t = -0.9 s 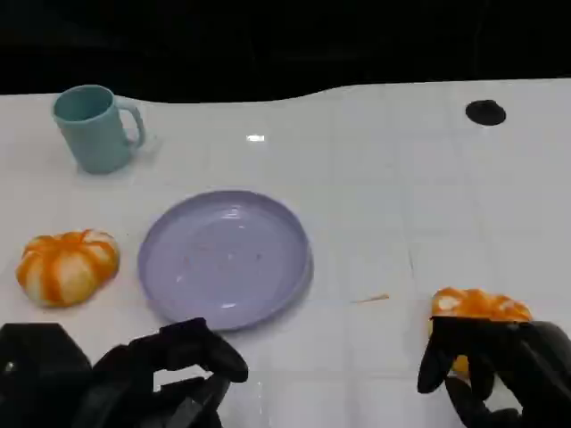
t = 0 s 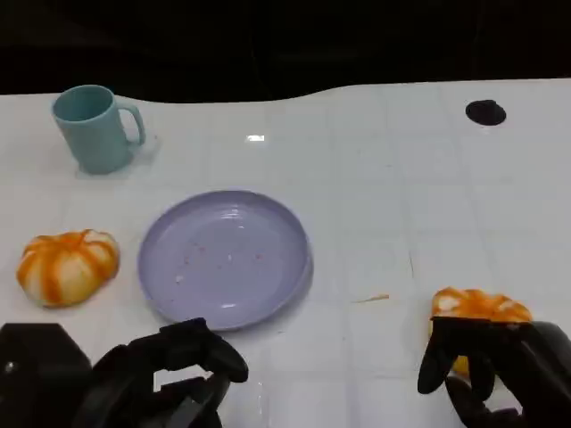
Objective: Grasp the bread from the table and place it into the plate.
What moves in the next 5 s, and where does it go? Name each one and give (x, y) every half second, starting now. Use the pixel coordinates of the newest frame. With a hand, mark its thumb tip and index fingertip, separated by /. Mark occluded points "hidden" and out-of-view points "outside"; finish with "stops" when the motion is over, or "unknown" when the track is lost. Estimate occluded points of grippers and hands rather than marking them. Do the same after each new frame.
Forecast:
orange-striped bread bun: (481, 332) (481, 332) (481, 332) (481, 332) (481, 332) (479, 330) (468, 321) (457, 311) (433, 292) (386, 269) (331, 259)
left robot hand: (221, 378)/(242, 376) (221, 378)/(241, 376) (220, 379)/(241, 377) (220, 379)/(241, 377) (224, 377)/(244, 376) (227, 376)/(248, 374) (230, 373)/(250, 372) (232, 373)/(252, 372) (234, 371)/(254, 370) (237, 372)/(256, 370) (238, 378)/(257, 376)
right robot hand: (449, 381)/(425, 388) (444, 373)/(411, 361) (455, 375)/(422, 315) (468, 387)/(437, 276) (472, 390)/(441, 289) (472, 385)/(449, 301) (453, 361)/(439, 291) (439, 350)/(429, 289) (418, 334)/(407, 278) (376, 311)/(361, 255) (324, 298)/(304, 241)

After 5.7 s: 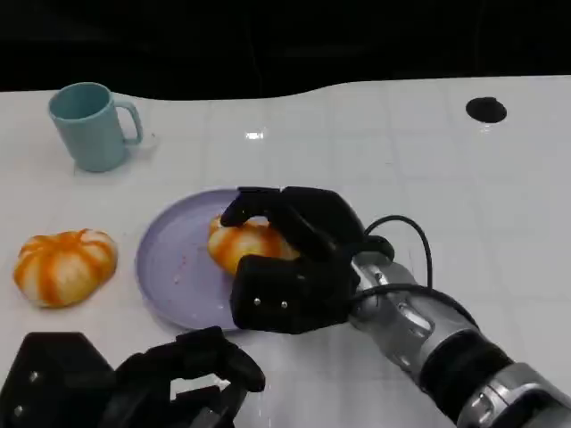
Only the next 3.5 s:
orange-striped bread bun: (254, 245) (245, 274) (243, 280) stops
left robot hand: (239, 387)/(259, 385) (241, 385)/(261, 385) (241, 383)/(260, 382) (240, 379)/(259, 378) (238, 376)/(258, 374) (235, 378)/(255, 376) (230, 381)/(250, 379) (226, 384)/(246, 383)
right robot hand: (251, 281)/(225, 221) (245, 289)/(213, 216) (284, 305)/(252, 246) (333, 323)/(304, 284) (382, 341)/(355, 323) (409, 355)/(384, 347) (431, 368)/(406, 367) (452, 380)/(429, 387)

